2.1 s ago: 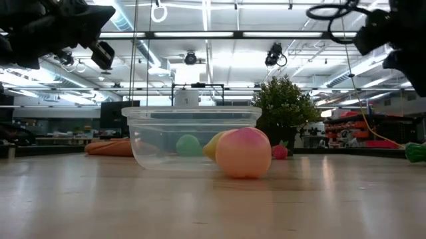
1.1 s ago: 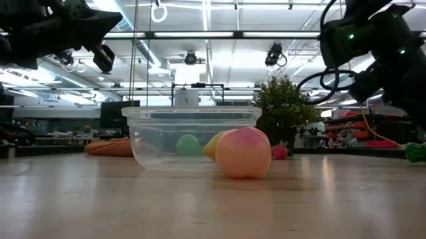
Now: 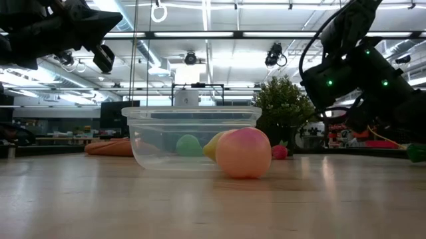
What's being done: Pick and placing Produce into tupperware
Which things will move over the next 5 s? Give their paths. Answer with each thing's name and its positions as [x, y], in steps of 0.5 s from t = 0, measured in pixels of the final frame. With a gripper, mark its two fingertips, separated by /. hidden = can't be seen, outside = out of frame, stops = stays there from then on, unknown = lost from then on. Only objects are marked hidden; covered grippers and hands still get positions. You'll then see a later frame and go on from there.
toy carrot with green top: [425, 153] [422, 146] [415, 132] [344, 84] [263, 49] [211, 37] [201, 76] [201, 115] [206, 128] [210, 131] [215, 135]
robot's right gripper: outside outside outside/[425, 141] [334, 79]/[336, 87] [247, 31]/[251, 46] [206, 23]/[209, 39] [195, 62]/[198, 73] [193, 104]/[196, 113] [197, 119]/[201, 126] [202, 122]/[205, 129] [207, 126]/[210, 134]

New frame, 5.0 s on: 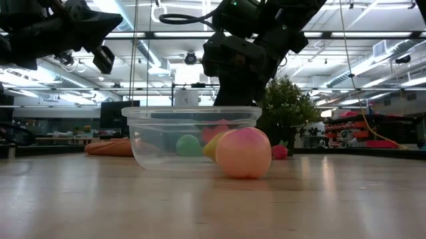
toy carrot with green top: [215, 135] [178, 148] [161, 149] stops
robot's left gripper: [122, 19]/[121, 17] [122, 19]/[121, 17] [122, 19]/[121, 17] [132, 36]/[131, 35] [164, 39]/[164, 29] [187, 79]/[196, 67] [186, 115]/[209, 102] [178, 128]/[202, 118] [177, 146]/[199, 137] [181, 153]/[203, 144] [181, 153]/[203, 144]
robot's right gripper: [207, 126]/[210, 134] [205, 112]/[209, 123] [263, 65]/[265, 75] [303, 59]/[310, 68] [307, 62]/[315, 72] [308, 60]/[316, 71] [308, 59]/[317, 72] [309, 59]/[315, 71] [305, 56]/[313, 69] stops

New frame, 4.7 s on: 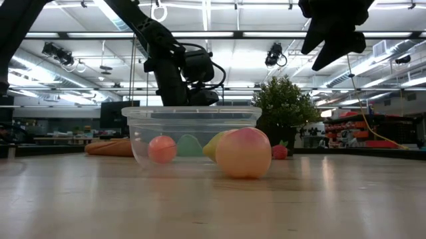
green toy lime: [189, 146] [189, 145] [190, 143] [202, 95] [215, 48] [219, 39] [216, 96] [207, 116] [201, 128] [197, 140] [200, 140]
robot's left gripper: [181, 153]/[203, 143] [183, 152]/[201, 144] [186, 147]/[202, 138] [196, 102]/[209, 88] [214, 57]/[222, 33] [215, 48]/[219, 16] [212, 108]/[217, 88] [203, 122]/[208, 114] [200, 123]/[203, 118] [196, 141]/[198, 139] [199, 142]/[201, 140]
robot's right gripper: [303, 54]/[311, 68] [303, 54]/[311, 68] [303, 54]/[311, 68] [303, 55]/[312, 69] [309, 57]/[317, 71] [312, 56]/[320, 71] stops

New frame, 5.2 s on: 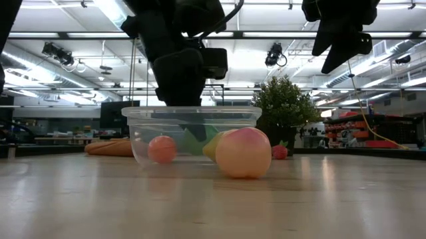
robot's left gripper: [201, 142]/[203, 138] [200, 142]/[204, 137] [199, 143]/[204, 135] [211, 105]/[223, 86] [224, 54]/[238, 19] [208, 52]/[222, 11] [179, 70]/[182, 40] [149, 61]/[146, 48] [128, 48]/[128, 38] [115, 39]/[116, 29] [110, 37]/[109, 27]
robot's right gripper: [314, 56]/[321, 71] [314, 56]/[321, 71] [314, 56]/[321, 71] [315, 56]/[322, 71] [330, 57]/[335, 72] [333, 51]/[340, 67] outside/[338, 38] outside/[343, 35] [323, 97]/[344, 109] [329, 141]/[356, 150] [236, 164]/[282, 179]

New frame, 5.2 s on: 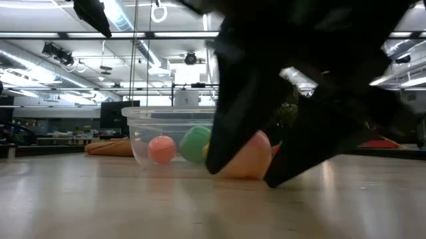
toy peach: [244, 153] [243, 153] [240, 152] [234, 151] [212, 149] [172, 149] [156, 150] [153, 151] stops
robot's left gripper: [110, 37]/[108, 28] [111, 36]/[109, 28] [112, 36]/[109, 28] [112, 36]/[109, 28] [112, 36]/[110, 28] [113, 35]/[111, 27] [112, 35]/[108, 25] [96, 37]/[94, 26] [89, 14]/outside [105, 56]/[123, 33] [74, 101]/[91, 81]
robot's right gripper: [211, 163]/[257, 175] [197, 165]/[247, 177] [189, 162]/[237, 174] [221, 156]/[260, 167] [201, 139]/[236, 149] [181, 132]/[217, 144] [161, 125]/[198, 140] [204, 152]/[252, 173] outside outside outside

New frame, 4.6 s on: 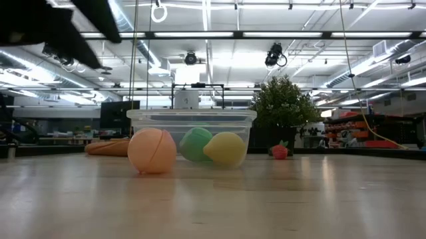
toy peach: [152, 151] [152, 151] [152, 151] [152, 151] [152, 151] [154, 151] [155, 151] [153, 150] [151, 149] [153, 136] [171, 73]
robot's left gripper: [97, 68]/[116, 45] [73, 105]/[92, 84] [81, 106]/[98, 87] [79, 126]/[96, 109] [83, 169]/[129, 136] [113, 189]/[159, 170] [127, 187]/[174, 173] [130, 183]/[175, 175] [133, 184]/[177, 177] [137, 184]/[167, 178] [133, 163]/[170, 145]

